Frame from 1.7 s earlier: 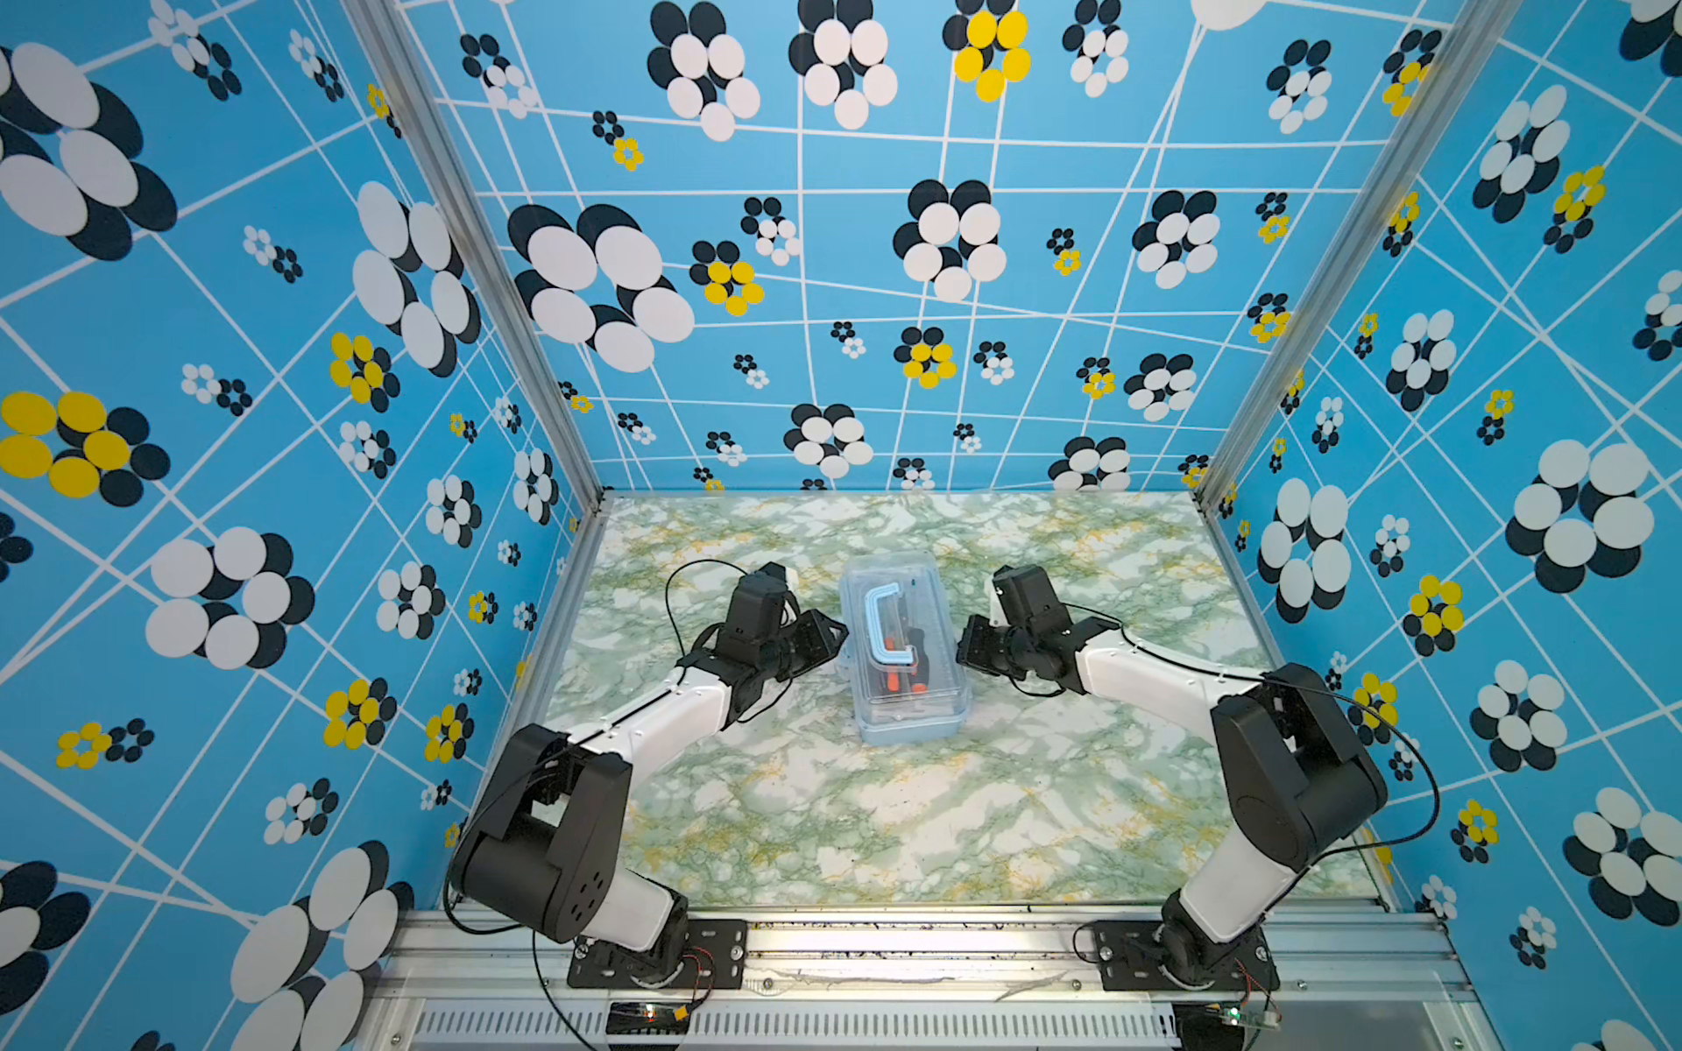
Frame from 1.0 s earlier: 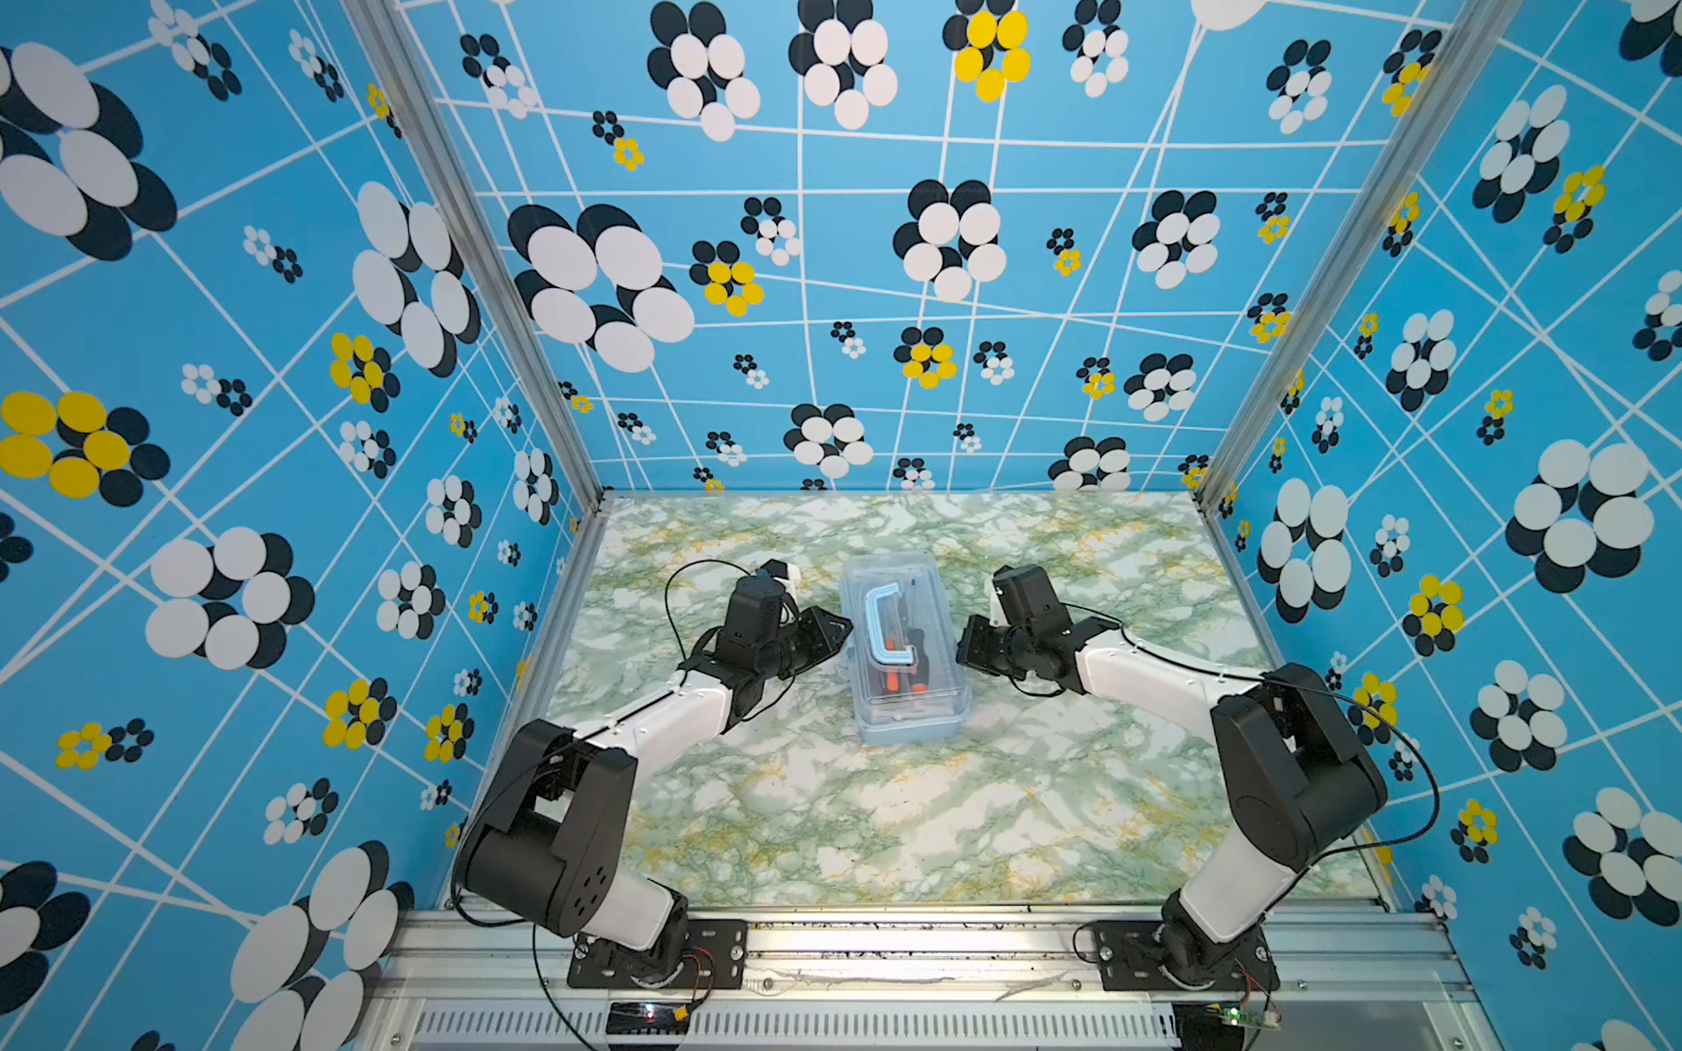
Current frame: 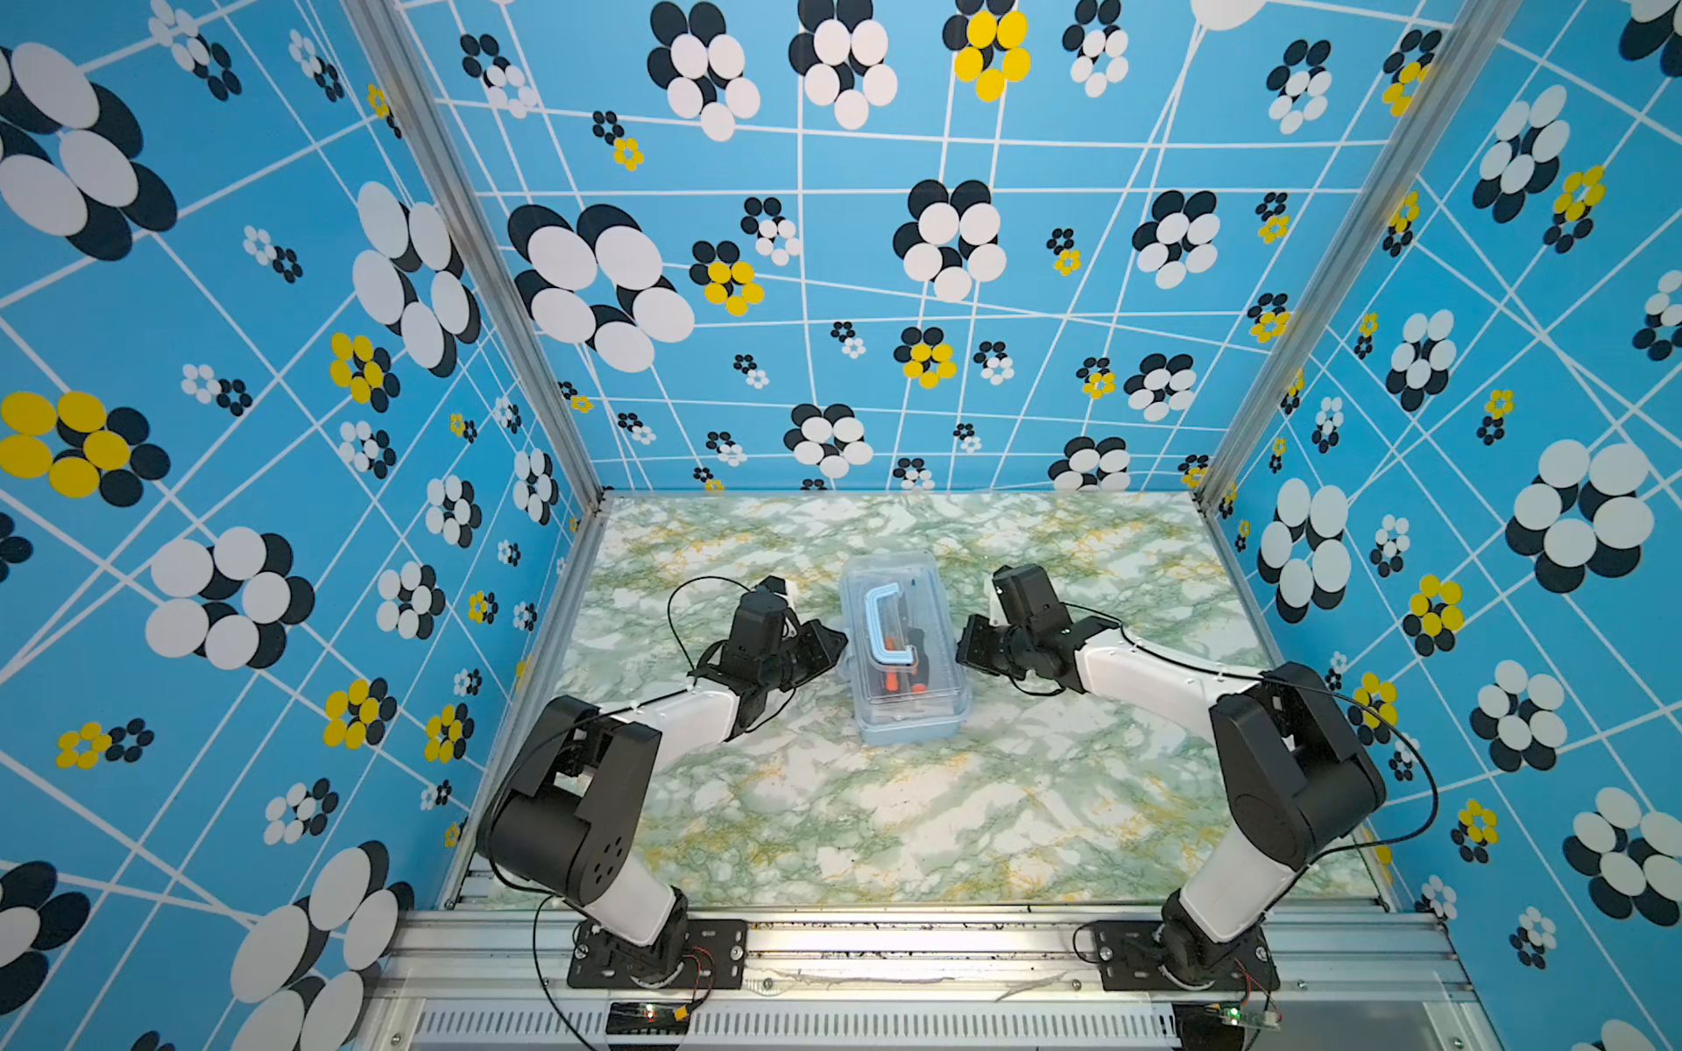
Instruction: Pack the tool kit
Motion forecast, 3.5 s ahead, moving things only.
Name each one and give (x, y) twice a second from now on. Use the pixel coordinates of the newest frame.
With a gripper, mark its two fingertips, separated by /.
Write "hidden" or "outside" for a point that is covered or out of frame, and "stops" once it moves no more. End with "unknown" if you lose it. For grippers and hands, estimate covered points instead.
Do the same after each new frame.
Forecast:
robot's left gripper: (842, 643)/(847, 640) (841, 646)/(848, 642) (841, 628)/(845, 624) (834, 638)/(840, 629) (776, 592)/(822, 566) (715, 593)/(781, 590) (628, 650)/(698, 632) (653, 645)/(715, 636)
robot's right gripper: (955, 649)/(956, 650) (953, 646)/(954, 646) (937, 670)/(938, 670) (940, 664)/(941, 665) (959, 608)/(1014, 619) (1117, 636)/(1186, 650) (1108, 637)/(1174, 648) (1107, 634)/(1173, 646)

